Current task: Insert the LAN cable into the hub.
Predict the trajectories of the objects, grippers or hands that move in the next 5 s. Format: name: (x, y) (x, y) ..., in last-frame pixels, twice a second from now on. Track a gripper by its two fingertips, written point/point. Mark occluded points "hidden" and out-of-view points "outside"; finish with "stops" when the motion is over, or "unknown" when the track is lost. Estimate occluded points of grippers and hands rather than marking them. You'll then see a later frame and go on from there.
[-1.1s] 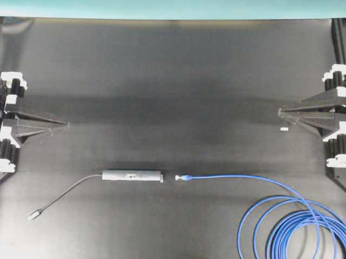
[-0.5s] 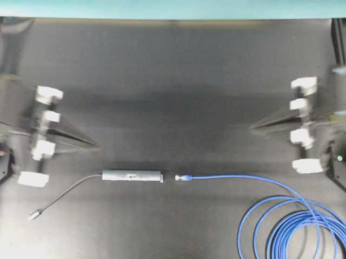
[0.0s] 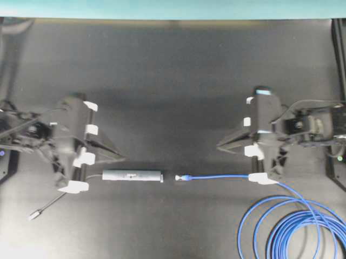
silver USB hub: (132, 175) (132, 175) (132, 175) (132, 175) (132, 175) (135, 173) (134, 167) (129, 171) (129, 171) (131, 171) (138, 170)
robot's left gripper: (130, 154)/(130, 158) (136, 140)/(133, 171) (128, 150)/(125, 177) (132, 157)/(129, 183) (139, 162)/(137, 186) (147, 168)/(146, 179) (145, 158)/(146, 171) (142, 163)/(142, 176) (142, 163)/(142, 176) (142, 163)/(142, 176) (151, 163)/(150, 177)
robot's right gripper: (216, 147)/(216, 142) (207, 145)/(207, 140) (205, 143)/(205, 138) (204, 143)/(204, 138) (205, 143)/(205, 138) (211, 146)/(211, 141) (212, 167)/(212, 139) (189, 184)/(189, 153) (188, 192)/(186, 165) (186, 188)/(186, 179) (182, 187)/(181, 177)

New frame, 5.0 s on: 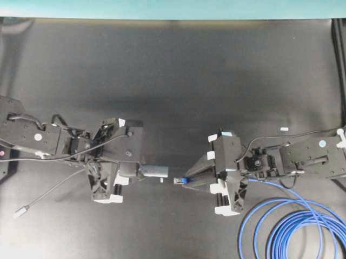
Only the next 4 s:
silver USB hub: (138, 170) (142, 171) (143, 172) (144, 174) (146, 175) (148, 175) (144, 176) (138, 176) (135, 176)
robot's left gripper: (151, 163)/(150, 177) (155, 163)/(154, 177) (155, 166)/(153, 179) (159, 167)/(157, 180) (167, 168)/(166, 181) (172, 167)/(171, 181) (160, 168)/(158, 182) (153, 169)/(151, 182) (152, 168)/(151, 181)
robot's right gripper: (182, 187)/(181, 177) (179, 186)/(178, 176) (178, 182)/(178, 173) (178, 182)/(178, 172) (179, 182)/(178, 172) (178, 181)/(178, 172) (180, 184)/(179, 172) (192, 200)/(190, 164) (202, 196)/(200, 161)

